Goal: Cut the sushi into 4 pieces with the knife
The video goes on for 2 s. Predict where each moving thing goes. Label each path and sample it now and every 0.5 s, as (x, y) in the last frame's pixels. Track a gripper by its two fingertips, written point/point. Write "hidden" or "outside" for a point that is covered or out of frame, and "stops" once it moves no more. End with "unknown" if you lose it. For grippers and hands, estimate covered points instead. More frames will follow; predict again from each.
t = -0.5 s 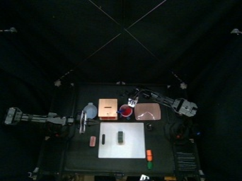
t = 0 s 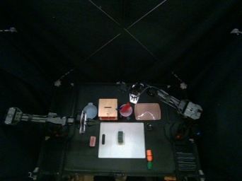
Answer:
red plastic knife: (127, 106) (126, 116) (124, 121) (122, 122) (120, 122)
left gripper: (99, 123)/(99, 122) (99, 123)/(99, 122) (99, 123)/(99, 122) (105, 125)/(105, 117) (109, 126)/(109, 117)
right gripper: (128, 103)/(129, 104) (129, 114)/(129, 116) (129, 120)/(129, 122) (128, 121)/(128, 122) (126, 122)/(126, 123)

